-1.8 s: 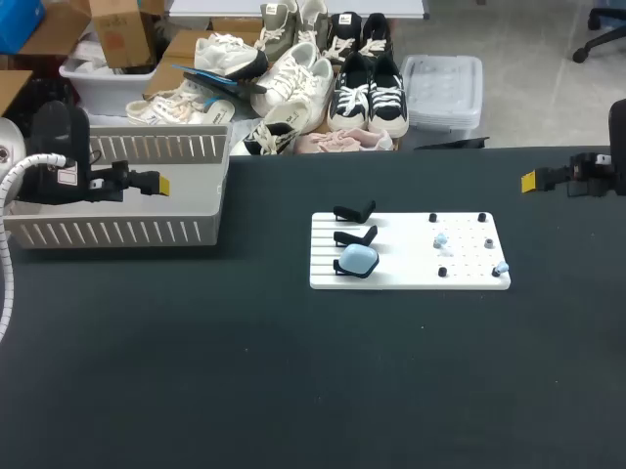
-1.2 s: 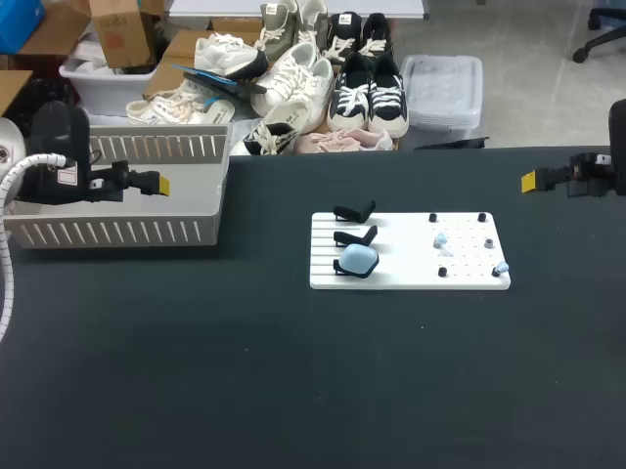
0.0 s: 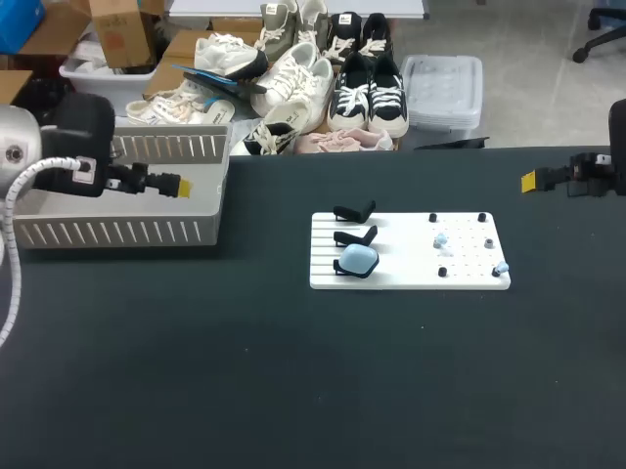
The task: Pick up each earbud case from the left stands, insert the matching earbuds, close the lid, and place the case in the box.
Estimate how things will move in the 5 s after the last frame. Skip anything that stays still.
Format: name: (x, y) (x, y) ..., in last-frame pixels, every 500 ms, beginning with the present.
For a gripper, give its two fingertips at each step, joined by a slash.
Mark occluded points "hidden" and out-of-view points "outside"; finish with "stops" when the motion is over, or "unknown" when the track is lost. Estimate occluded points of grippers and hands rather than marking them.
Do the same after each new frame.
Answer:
robot's left gripper: (144, 181)/(186, 189) (187, 175)/(214, 206) (230, 184)/(235, 226) (269, 197)/(269, 241) (296, 210)/(299, 255) (313, 219)/(317, 263) (329, 229)/(334, 273) (341, 236)/(345, 279) (349, 243)/(353, 286) (351, 244)/(355, 286) (352, 249)/(356, 281)

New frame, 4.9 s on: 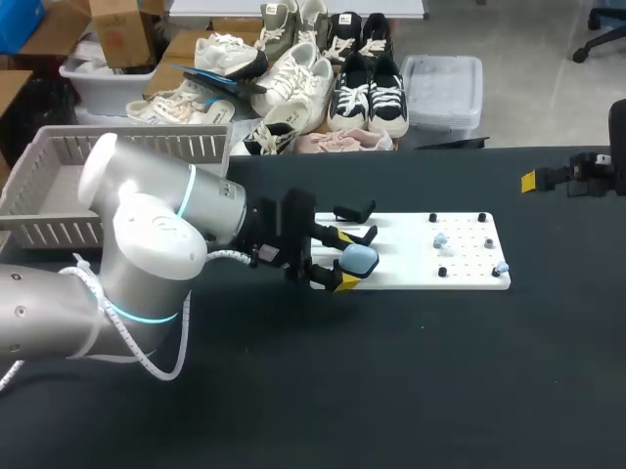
light blue earbud case: (358, 259) (358, 259) (358, 259) (358, 259) (358, 258) (357, 256) (356, 250) (357, 232) (367, 215) (385, 201) (403, 196)
robot's left gripper: (351, 248)/(355, 282) (352, 250)/(356, 278) (352, 252)/(355, 275) (353, 253)/(355, 272) (355, 255)/(357, 272) (356, 257)/(358, 269) (357, 252)/(358, 265) (356, 234)/(358, 246) (365, 218)/(367, 231) (387, 201)/(390, 214) (402, 199)/(405, 211)
robot's right gripper: (526, 185)/(568, 189) (526, 185)/(568, 189) (526, 185)/(568, 189) (526, 185)/(568, 189) (526, 185)/(568, 189) (526, 185)/(568, 189) (526, 185)/(568, 189) (526, 185)/(568, 189) (518, 186)/(559, 187) (487, 196)/(526, 191) (454, 207)/(489, 198)

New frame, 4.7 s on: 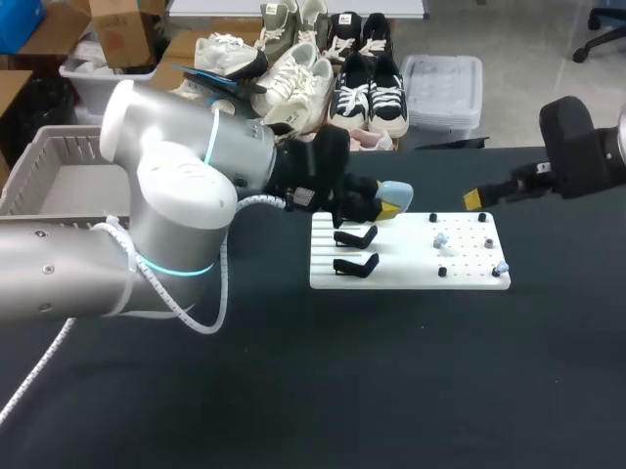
light blue earbud case: (393, 196) (409, 196) (417, 198) (424, 199) (426, 201) (423, 200) (423, 195) (420, 203) (410, 217) (409, 220) (408, 222)
robot's left gripper: (393, 199)/(396, 211) (408, 198)/(411, 211) (418, 197)/(420, 210) (423, 202)/(425, 214) (424, 206)/(426, 219) (422, 206)/(424, 218) (424, 196)/(425, 211) (423, 207)/(426, 222) (410, 221)/(413, 236) stops
robot's right gripper: (469, 203)/(507, 195) (448, 209)/(482, 199) (441, 208)/(473, 199) (439, 209)/(471, 200) (442, 204)/(474, 195) (460, 194)/(493, 184) (492, 202)/(528, 194) (512, 210)/(550, 202) (519, 212)/(557, 204) (519, 214)/(558, 205) (530, 226)/(567, 212)

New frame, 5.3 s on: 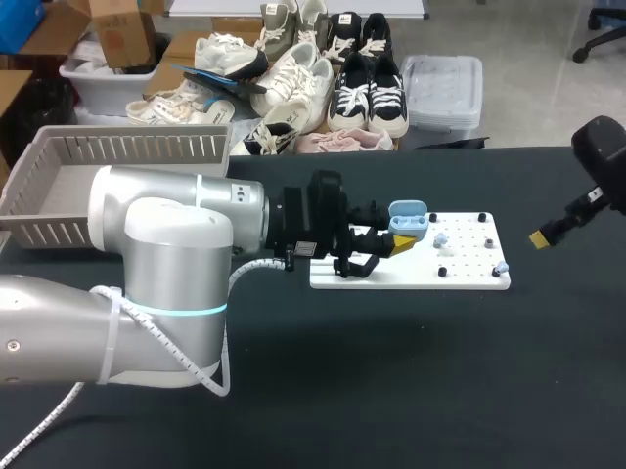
robot's right gripper: (537, 240)/(571, 214) (529, 258)/(563, 230) (508, 271)/(546, 243) (492, 280)/(533, 251) (482, 283)/(526, 255) (487, 283)/(530, 256) (493, 279)/(524, 260) (495, 276)/(519, 261) stops

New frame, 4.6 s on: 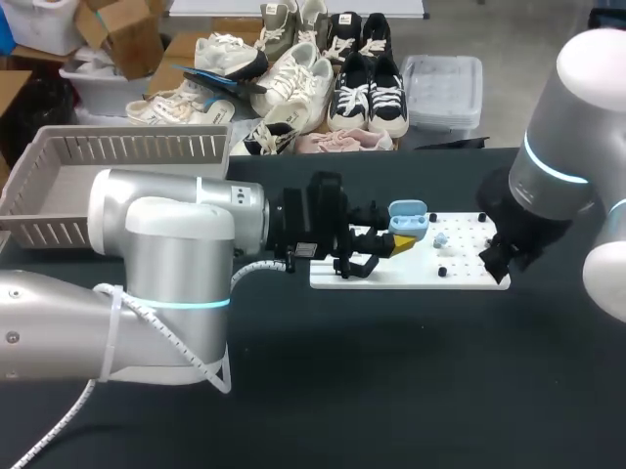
robot's right gripper: (498, 276)/(517, 265) (497, 275)/(516, 265) (495, 276)/(513, 267) (497, 275)/(514, 266) (499, 273)/(512, 266) (501, 272)/(509, 268) (499, 266)/(507, 262) (502, 257)/(509, 253) (502, 257)/(510, 253) (510, 265)/(518, 261) (528, 269)/(538, 268)

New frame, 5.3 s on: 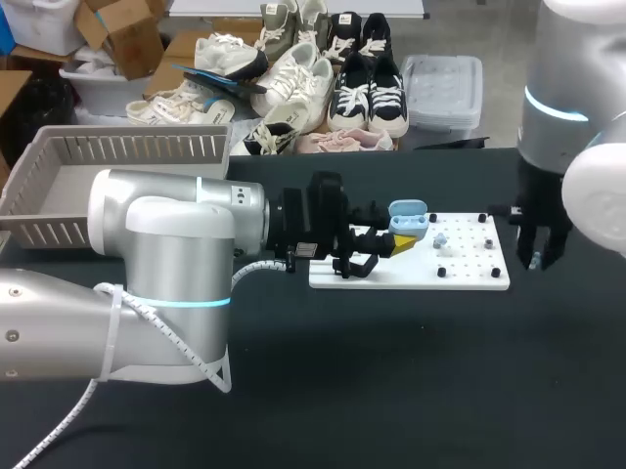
light blue earbud: (535, 261) (532, 260) (520, 248) (497, 230) (463, 213) (438, 203) (427, 205) (423, 207) (420, 209) stops
robot's right gripper: (531, 263)/(542, 264) (528, 262)/(540, 265) (517, 251)/(527, 255) (495, 232)/(506, 237) (459, 216)/(470, 220) (436, 205)/(446, 209) (426, 207)/(436, 211) (420, 209)/(430, 213) (417, 213)/(427, 217) (416, 215)/(426, 219) (415, 218)/(425, 222)

